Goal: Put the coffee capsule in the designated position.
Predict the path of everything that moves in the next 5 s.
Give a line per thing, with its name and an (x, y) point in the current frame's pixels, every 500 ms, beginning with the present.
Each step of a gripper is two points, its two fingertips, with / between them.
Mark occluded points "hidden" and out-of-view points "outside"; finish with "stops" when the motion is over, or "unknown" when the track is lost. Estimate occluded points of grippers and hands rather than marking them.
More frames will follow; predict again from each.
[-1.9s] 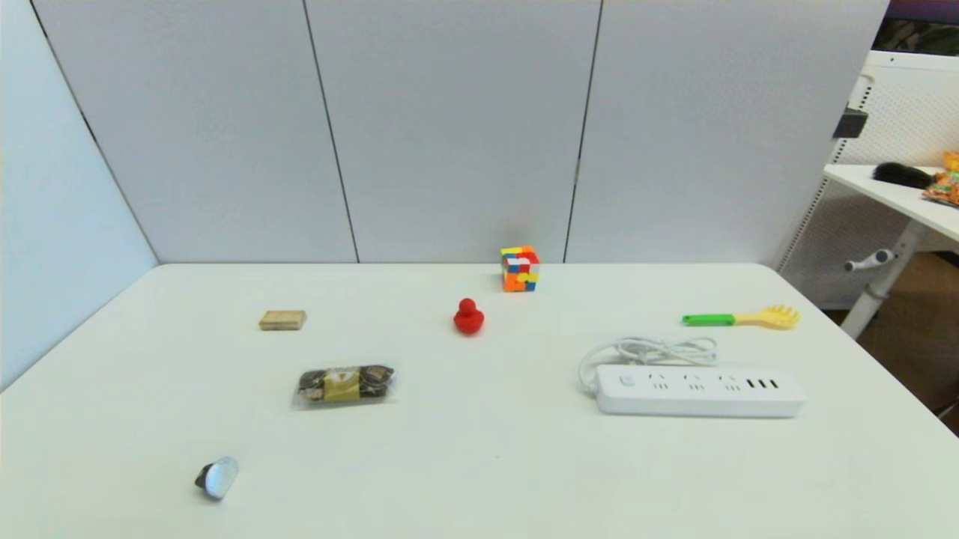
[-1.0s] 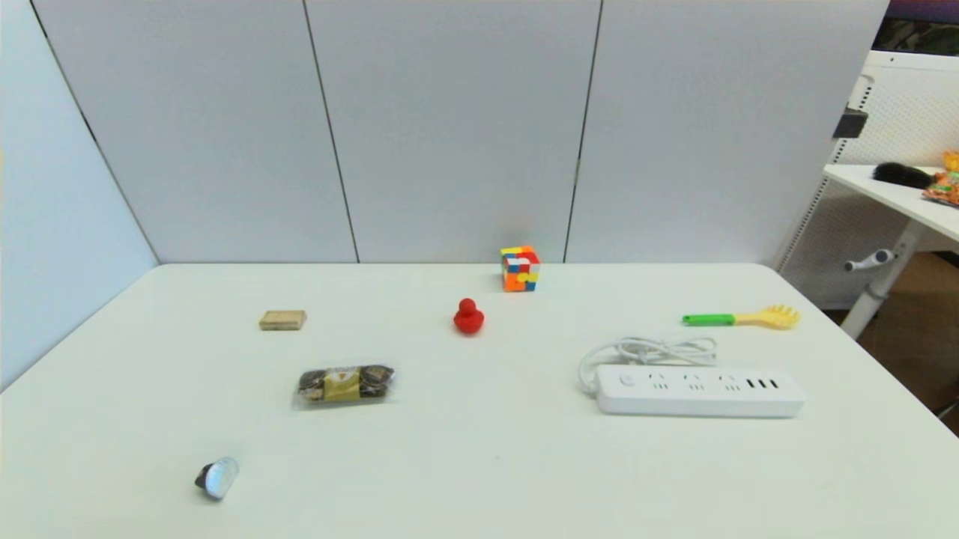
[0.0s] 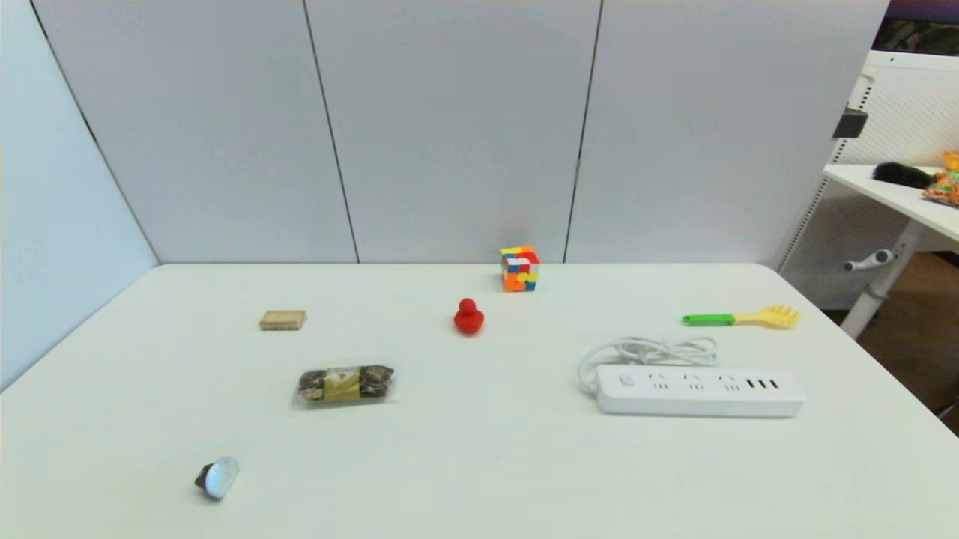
robot's left gripper: outside (83, 473)/outside (145, 455)/(211, 499) (167, 435)/(236, 466) (180, 445)/(253, 472) (184, 451)/(259, 477) (173, 461)/(253, 482) (178, 457)/(259, 475) (186, 455)/(265, 470) stops

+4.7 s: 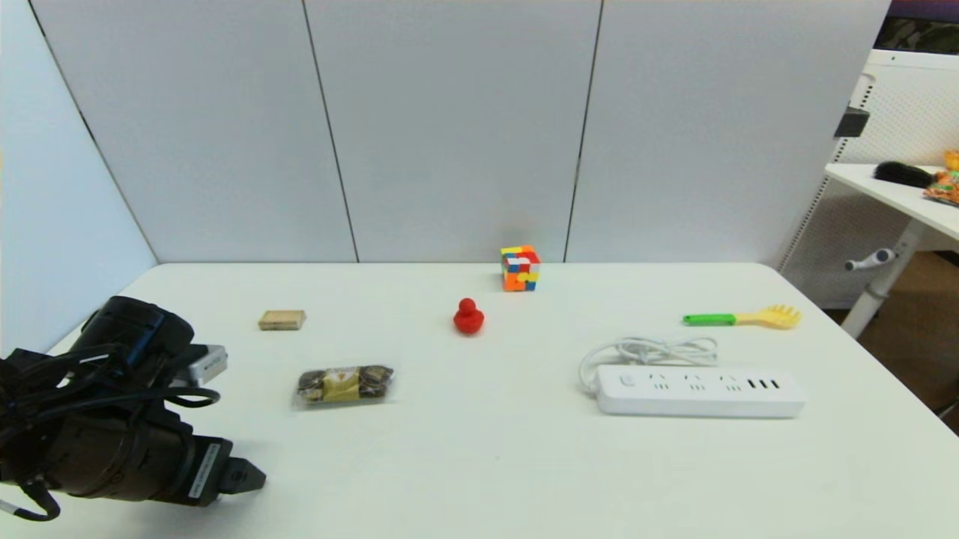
robot's left gripper: (184, 462)/(264, 477) (197, 465)/(251, 475) (216, 468)/(233, 471) (235, 432)/(251, 436) (349, 367)/(363, 374) (519, 357)/(534, 366) (643, 378)/(661, 390) (688, 401)/(706, 413) (708, 415)/(726, 426) (700, 412)/(741, 440) (690, 401)/(766, 448)

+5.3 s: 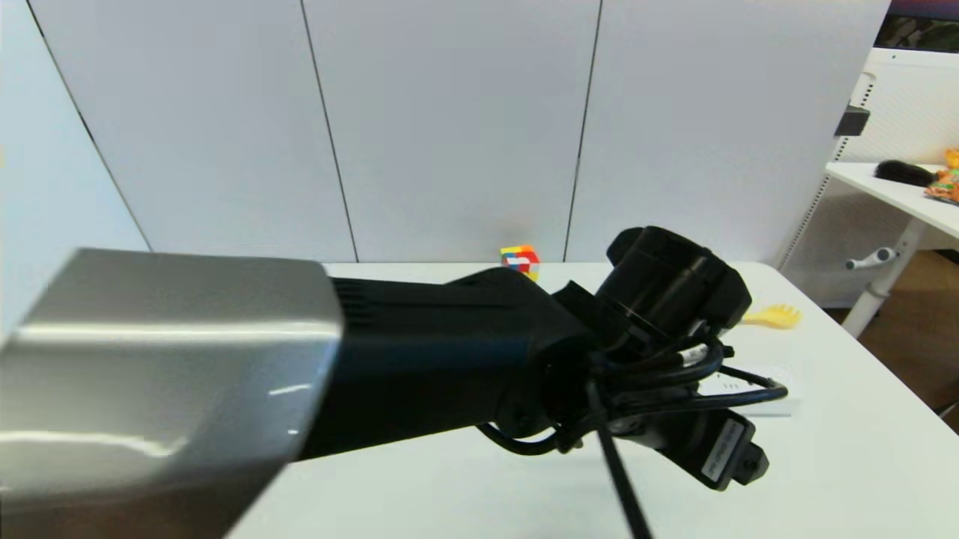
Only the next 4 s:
robot's left gripper: (675, 401)/(770, 461) (506, 410)/(609, 500) (224, 428)/(289, 513) outside/(96, 533) outside outside stops

